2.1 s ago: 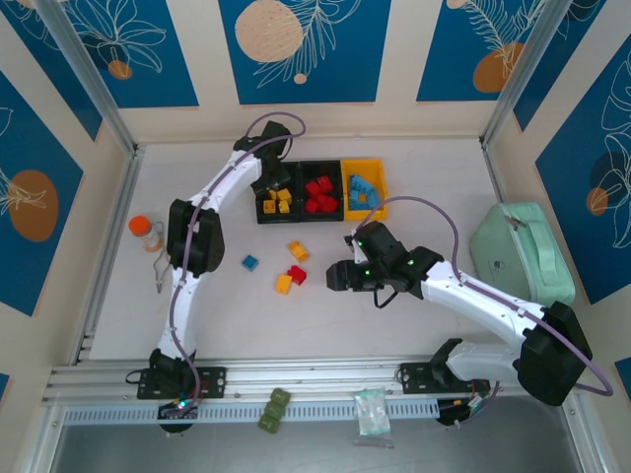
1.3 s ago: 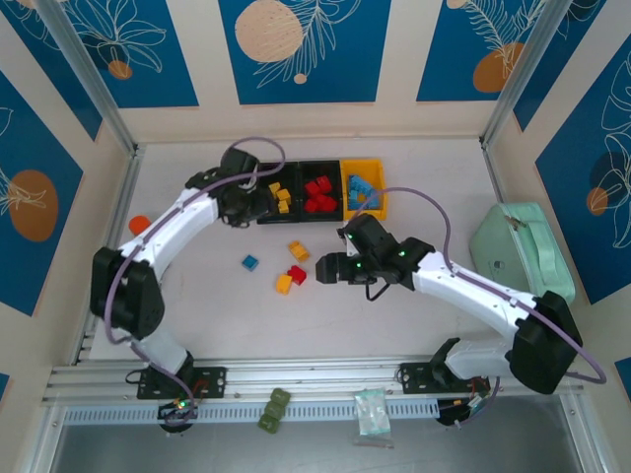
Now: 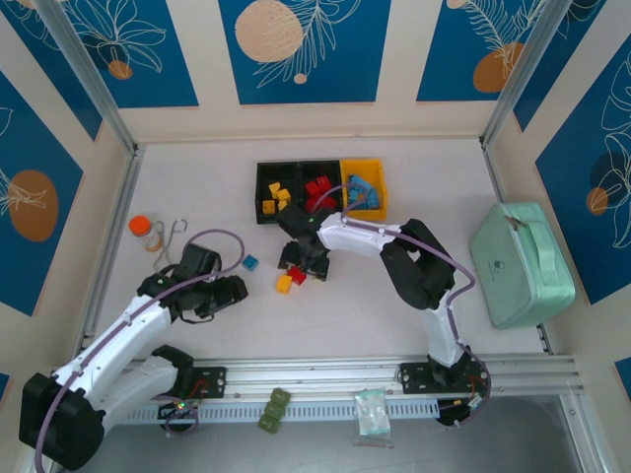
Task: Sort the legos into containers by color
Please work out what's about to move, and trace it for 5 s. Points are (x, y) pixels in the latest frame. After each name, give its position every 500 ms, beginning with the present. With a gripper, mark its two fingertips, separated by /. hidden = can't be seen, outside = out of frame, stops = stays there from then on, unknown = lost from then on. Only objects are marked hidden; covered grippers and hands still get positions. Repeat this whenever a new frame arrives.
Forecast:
red lego brick: (297, 275) (311, 272) (329, 241) (333, 196) (326, 186) (325, 189) stops
yellow lego brick: (284, 284) (284, 284) (284, 284) (284, 284) (284, 284) (284, 284) (284, 284) (284, 284) (284, 284) (282, 276) (280, 234)
robot's left gripper: (221, 303)/(242, 293) (225, 303)/(245, 293) (245, 296)/(264, 288) (260, 290)/(280, 282) (260, 292)/(280, 285) (256, 288)/(277, 280) (245, 282)/(268, 276) (265, 278)/(287, 280) (273, 278)/(291, 283) (278, 278)/(286, 281) (274, 219)/(283, 220)
robot's right gripper: (290, 269)/(315, 276) (310, 276)/(322, 279) (330, 238)/(342, 242) (329, 185)/(340, 189) (324, 180)/(336, 184) (320, 179)/(340, 185) (318, 191)/(340, 194) (340, 273)/(358, 274) (345, 304)/(362, 304) (343, 304)/(360, 304) (333, 298)/(350, 298)

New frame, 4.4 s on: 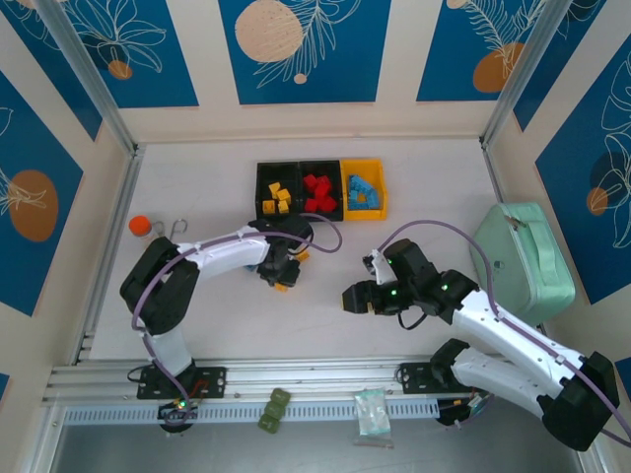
yellow lego brick: (282, 282) (281, 240) (279, 198) (281, 187) (283, 185) (285, 186) (285, 186) (285, 186) (285, 186) (285, 186) hidden
long yellow lego brick: (299, 251) (299, 251) (299, 251) (299, 251) (299, 251) (299, 251) (299, 251) (299, 251) (298, 252) (294, 249) (279, 223)
robot's left gripper: (279, 279)/(287, 281) (276, 233)/(285, 236) (272, 192)/(281, 192) (273, 178)/(281, 178) (275, 181)/(291, 179) (264, 201)/(282, 200) (270, 248)/(298, 244) (281, 253)/(310, 245) (290, 254)/(304, 250) (292, 252)/(301, 250) (275, 224)/(284, 223)
robot's right gripper: (343, 304)/(360, 305) (334, 299)/(351, 299) (330, 294)/(347, 295) (329, 296)/(347, 298) (329, 297)/(347, 298) (331, 291)/(350, 292) (342, 283)/(365, 282) (350, 288)/(373, 288) (354, 287)/(376, 289) (353, 287)/(375, 289) (345, 286)/(367, 289)

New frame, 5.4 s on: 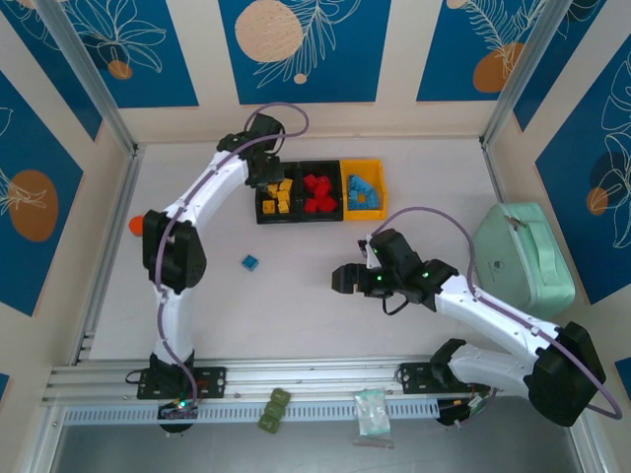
blue lego brick: (250, 262) (250, 262) (250, 262) (250, 262) (250, 262) (250, 262) (250, 262) (256, 262) (281, 248) (322, 228) (344, 215)
robot's left gripper: (265, 180)/(274, 179) (273, 177)/(282, 175) (268, 178)/(284, 174) (260, 189)/(279, 186) (233, 241)/(255, 236) (234, 263)/(257, 257) (242, 268)/(262, 261) (253, 259)/(262, 257) (274, 247)/(283, 246) (319, 225)/(328, 225) (351, 202)/(359, 202)
robot's right gripper: (335, 282)/(358, 284) (331, 278)/(354, 281) (328, 276)/(351, 278) (330, 272)/(353, 274) (336, 253)/(359, 253) (326, 270)/(349, 267) (329, 274)/(352, 272) (334, 280)/(357, 278) (344, 271)/(367, 271) (373, 262)/(396, 268) (387, 262)/(409, 271)

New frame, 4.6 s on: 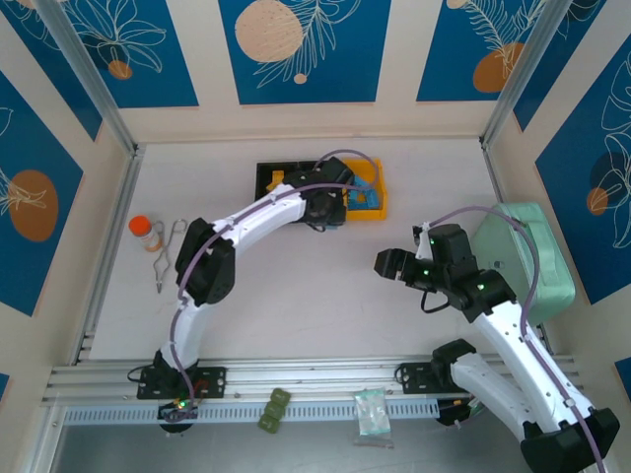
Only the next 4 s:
blue lego brick: (331, 224) (347, 213) (363, 203) stops
robot's left gripper: (328, 220)/(336, 220) (355, 200)/(363, 200) (357, 196)/(368, 197) (353, 196)/(370, 196) (315, 213)/(337, 215) (242, 226)/(277, 224) (187, 220)/(225, 217) (187, 225)/(222, 227) (181, 227)/(215, 227)
robot's right gripper: (379, 262)/(401, 269) (388, 262)/(410, 272) (390, 263)/(411, 274) (389, 263)/(410, 274) (377, 262)/(398, 271) (358, 244)/(386, 249) (386, 209)/(423, 211) (406, 228)/(440, 229) (402, 222)/(435, 223)

